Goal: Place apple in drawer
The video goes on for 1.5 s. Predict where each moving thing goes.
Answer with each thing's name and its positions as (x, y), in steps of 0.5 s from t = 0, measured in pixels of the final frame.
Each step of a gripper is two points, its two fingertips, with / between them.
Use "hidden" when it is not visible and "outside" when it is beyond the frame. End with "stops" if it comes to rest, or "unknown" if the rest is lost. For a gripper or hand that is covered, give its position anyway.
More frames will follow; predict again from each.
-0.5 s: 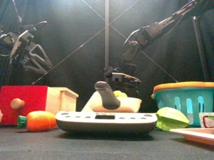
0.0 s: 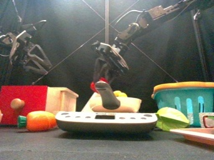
red apple: (99, 86) (71, 70) (57, 73) (42, 76)
robot's left gripper: (46, 72)/(51, 64) (36, 78)/(45, 73) stops
robot's right gripper: (94, 78)/(104, 86) (66, 58)/(77, 71) (40, 60)/(53, 74) (36, 62)/(49, 76)

